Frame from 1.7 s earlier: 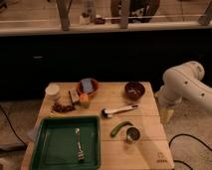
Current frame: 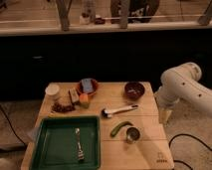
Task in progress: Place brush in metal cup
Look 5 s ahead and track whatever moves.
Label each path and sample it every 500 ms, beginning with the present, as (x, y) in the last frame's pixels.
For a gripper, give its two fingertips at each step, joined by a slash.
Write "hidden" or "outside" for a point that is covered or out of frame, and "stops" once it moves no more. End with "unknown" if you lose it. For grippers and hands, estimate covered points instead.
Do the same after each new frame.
robot's right gripper: (161, 122)/(154, 99) (155, 122)/(148, 100) (149, 121)/(142, 100) (145, 119)/(138, 99) (142, 118)/(134, 99) (139, 118)/(132, 99) (136, 119)/(129, 100) (134, 119)/(127, 101) (133, 120)/(126, 102) (131, 120)/(124, 103) (131, 120)/(124, 103)

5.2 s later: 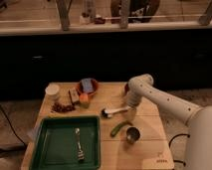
white dish brush with black bristles: (119, 111) (119, 112) (121, 112) (123, 111) (125, 113) (128, 115) (130, 117) (130, 122) (129, 126) (127, 130) (124, 133)
green chili pepper: (120, 128) (120, 128) (120, 128) (120, 128) (120, 129) (120, 130) (120, 130) (121, 135) (122, 140) (122, 142) (122, 142)
robot's right gripper: (130, 120)/(124, 103) (128, 115)/(125, 107) (129, 109)/(129, 107) (132, 108)/(131, 106) (135, 108)/(134, 106) (137, 109)/(136, 107) (140, 112)/(139, 110) (141, 116)/(140, 114) (142, 121)/(141, 119) (140, 125)/(139, 123) (137, 129)/(136, 126)

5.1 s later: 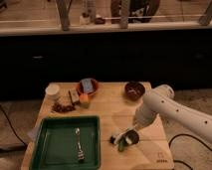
white dish brush with black bristles: (124, 134) (124, 132) (125, 131) (125, 131) (124, 133) (126, 135) (129, 135) (127, 136) (121, 140) (114, 144) (111, 146)
robot's right gripper: (137, 129)/(135, 127) (137, 127)/(136, 125) (137, 125)/(136, 123) (136, 125)/(135, 123) (136, 127)/(134, 125) (138, 129)/(136, 127) (144, 132)/(136, 123) (148, 137)/(130, 117) stops

